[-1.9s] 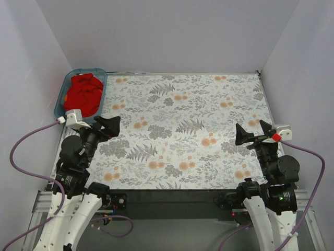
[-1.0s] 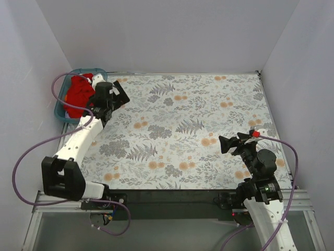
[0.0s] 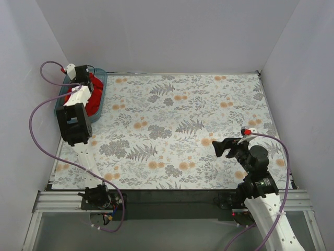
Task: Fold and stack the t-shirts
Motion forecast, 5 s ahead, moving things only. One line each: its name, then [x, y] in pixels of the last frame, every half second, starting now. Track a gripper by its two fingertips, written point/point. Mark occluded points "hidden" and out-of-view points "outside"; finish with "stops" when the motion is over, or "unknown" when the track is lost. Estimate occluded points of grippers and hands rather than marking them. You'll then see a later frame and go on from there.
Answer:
red t-shirt: [83, 95] [86, 84] [108, 74] [161, 115] [197, 146] [197, 146] [197, 146] [204, 136] [214, 131] stops
robot's left gripper: [86, 87]/[86, 87] [74, 66]/[74, 66] [115, 58]/[116, 58] [163, 76]/[168, 73] [144, 134]/[154, 124] [150, 149]/[159, 138] [150, 152]/[159, 140] [149, 151]/[158, 140] [148, 152]/[157, 141] [165, 154]/[173, 145] [182, 154]/[189, 149]
robot's right gripper: [213, 140]/[229, 138] [210, 143]/[225, 139] [211, 139]/[226, 134] [219, 128]/[236, 122] [215, 134]/[232, 131] [203, 147]/[214, 145] [201, 152]/[206, 151] [218, 108]/[218, 108] [228, 91]/[240, 92] [204, 142]/[214, 142] [203, 144]/[213, 144]

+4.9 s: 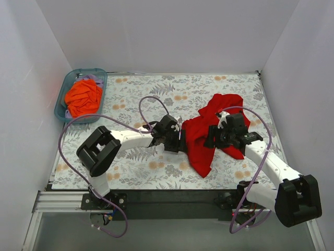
red t-shirt: [216, 131] [204, 131] [193, 131] [186, 131] [183, 131] [183, 131] [184, 130] [178, 117] [175, 112] [174, 125] [172, 132]
robot's left gripper: [181, 154]/[188, 149] [186, 151]/[186, 151] [151, 124]/[151, 124] [139, 100]/[148, 97] [139, 140]/[150, 131] [148, 150]/[156, 138] [152, 140]/[152, 140] [118, 110]/[118, 110] [106, 98]/[106, 98] [109, 107]/[112, 102] [121, 131]/[126, 122]
robot's right gripper: [203, 144]/[213, 143] [204, 151]/[213, 150] [203, 150]/[212, 149] [205, 147]/[215, 146] [200, 151]/[210, 149] [189, 154]/[200, 150] [199, 150]/[199, 150] [234, 128]/[234, 128] [246, 110]/[246, 110] [234, 119]/[241, 118] [218, 131]/[228, 130]

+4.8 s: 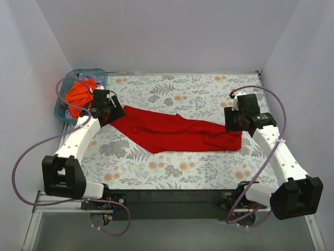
red t-shirt: [172, 132] [172, 132] [172, 132] [172, 132] [172, 132] [168, 125] [163, 113] [173, 117] stops
robot's left gripper: [116, 122]/[122, 112] [130, 133]/[133, 126] [137, 132]/[139, 127] [134, 121]/[134, 121] [129, 113]/[129, 113] [128, 111]/[128, 111] [124, 86]/[124, 86] [108, 86]/[108, 86] [122, 90]/[122, 90] [115, 71]/[115, 71] [82, 62]/[82, 62]
robot's right gripper: [225, 127]/[235, 126] [212, 137]/[221, 136] [211, 138]/[219, 137] [218, 144]/[227, 144] [216, 145]/[226, 144] [221, 142]/[221, 142] [225, 113]/[225, 113] [238, 112]/[238, 112] [230, 109]/[230, 109] [237, 83]/[237, 83] [263, 84]/[263, 84]

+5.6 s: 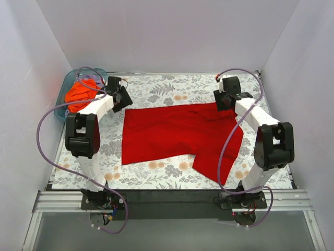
red t-shirt: [184, 136] [184, 134] [184, 133] [183, 123] [182, 120] [182, 120] [182, 120] [182, 120] [182, 120] [184, 114] [189, 98]
robot's left gripper: [125, 110]/[129, 102] [131, 129]/[135, 122] [136, 138]/[137, 135] [131, 126]/[136, 115] [116, 141]/[121, 130] [117, 141]/[120, 136] [119, 139]/[119, 139] [118, 139]/[118, 139] [117, 137]/[117, 137] [115, 120]/[115, 120] [75, 70]/[75, 70]
robot's right gripper: [220, 107]/[229, 104] [218, 127]/[228, 127] [219, 132]/[228, 132] [216, 112]/[225, 113] [221, 133]/[232, 134] [219, 141]/[231, 142] [218, 146]/[229, 147] [214, 154]/[223, 154] [218, 153]/[218, 153] [225, 130]/[225, 130] [277, 79]/[277, 79]

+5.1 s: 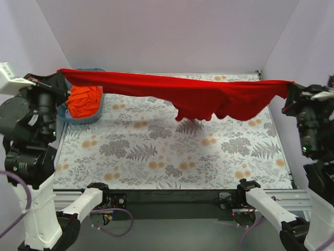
red t-shirt: [190, 95] [179, 117] [176, 146] [180, 137] [181, 135] [181, 136] [181, 137] stops
robot's left gripper: [64, 69]/[64, 69] [73, 51]/[73, 51] [121, 100]/[121, 100] [125, 97]/[125, 97] [125, 95]/[125, 95] [125, 102]/[125, 102] [123, 104]/[123, 104] [123, 113]/[123, 113] [123, 114]/[124, 113] [122, 104]/[125, 99] [130, 102]/[131, 100]
robot's right gripper: [291, 80]/[291, 80] [310, 60]/[310, 60] [237, 94]/[237, 94] [230, 94]/[230, 94] [230, 95]/[230, 95] [231, 101]/[231, 101] [230, 109]/[230, 109] [231, 121]/[231, 121] [229, 125]/[233, 125] [236, 105]/[241, 107] [230, 108]/[234, 110]

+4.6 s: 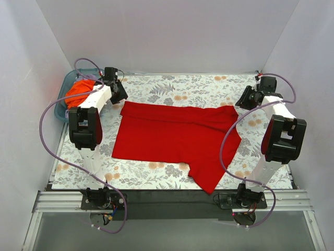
robot's left gripper: [123, 102]/[125, 97] [131, 103]/[132, 101] [131, 105]/[132, 104] [130, 105]/[131, 104] [131, 106]/[134, 100] [129, 114]/[133, 105] [126, 119]/[131, 110] [125, 136]/[131, 127] stops
robot's right gripper: [236, 104]/[240, 106] [230, 107]/[234, 110] [229, 108]/[230, 109] [235, 105]/[235, 105] [234, 102]/[236, 104] [234, 101]/[238, 103] [205, 118]/[210, 117] [206, 121]/[210, 120] [208, 116]/[213, 114] stops

